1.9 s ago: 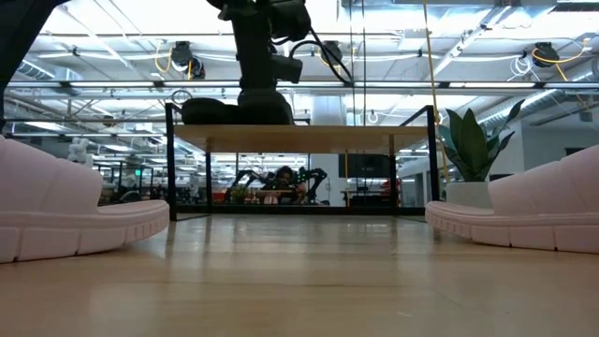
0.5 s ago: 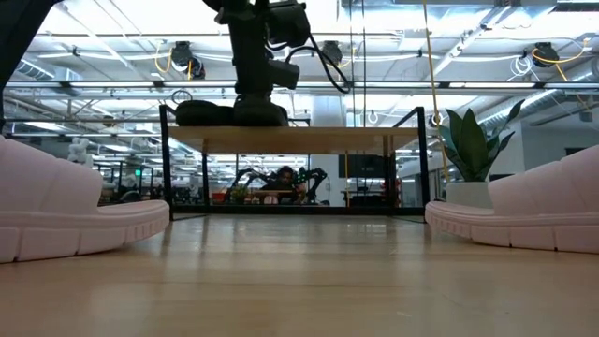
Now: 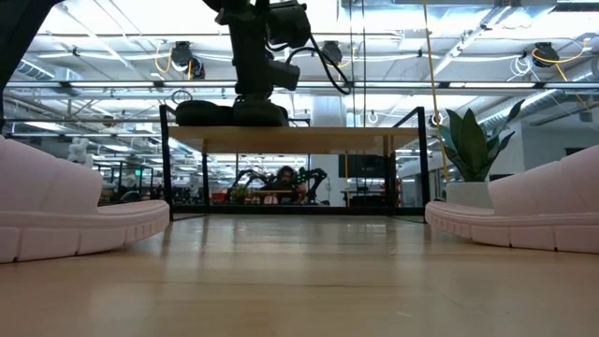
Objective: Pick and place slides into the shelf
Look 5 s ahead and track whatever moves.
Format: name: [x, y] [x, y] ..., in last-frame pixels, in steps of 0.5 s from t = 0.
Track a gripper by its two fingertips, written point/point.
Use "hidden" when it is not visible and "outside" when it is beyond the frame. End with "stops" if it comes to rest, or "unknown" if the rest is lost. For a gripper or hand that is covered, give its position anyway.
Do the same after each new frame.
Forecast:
robot's left gripper: [262, 130]/[261, 134] [263, 129]/[262, 133] [264, 130]/[263, 134] [263, 131]/[262, 135] [263, 131]/[263, 135] [264, 124]/[262, 137] [264, 122]/[262, 135] [265, 119]/[263, 133] [267, 114]/[266, 128] [273, 107]/[271, 123] [284, 71]/[285, 82]

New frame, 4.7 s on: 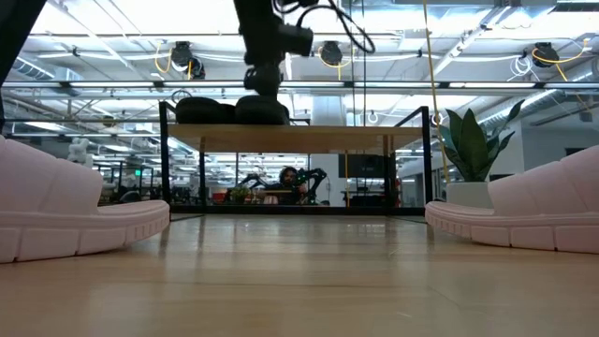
pink slide sandal: [67, 206] [67, 206] [67, 206] [67, 206] [67, 206] [67, 206] [67, 206] [67, 206] [65, 164] hidden hidden
robot's left gripper: [278, 96]/[276, 111] [278, 54]/[278, 63] [249, 42]/[249, 42] outside outside outside [26, 98]/outside [50, 136]/outside outside [146, 9]/[146, 9] outside

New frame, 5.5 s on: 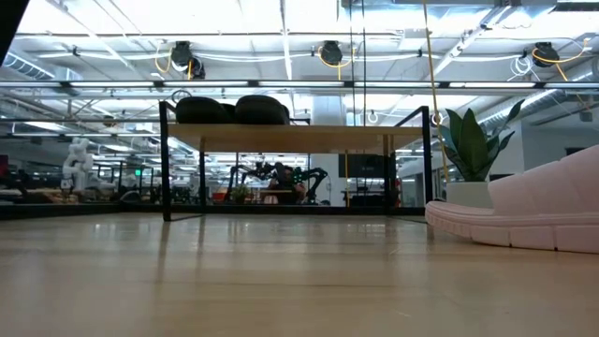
pink slide sandal: hidden hidden hidden [315, 31] [316, 28] [314, 25] [323, 21] [329, 25] [320, 15] hidden hidden
robot's left gripper: outside outside [301, 0]/[301, 0] [312, 10]/[312, 10] [310, 10]/[310, 10] [306, 5]/[306, 5] outside [329, 11]/[329, 11] outside outside outside

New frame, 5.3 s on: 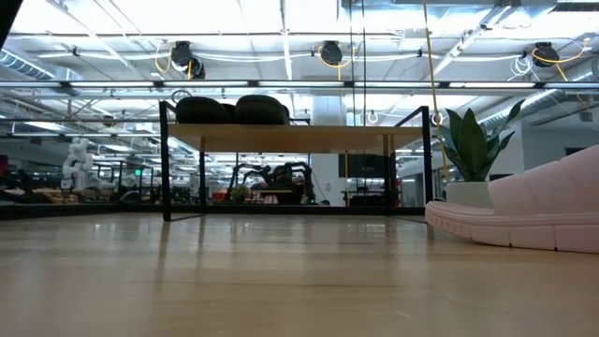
robot's right gripper: outside outside outside outside outside outside [369, 1]/[369, 1] outside outside outside outside

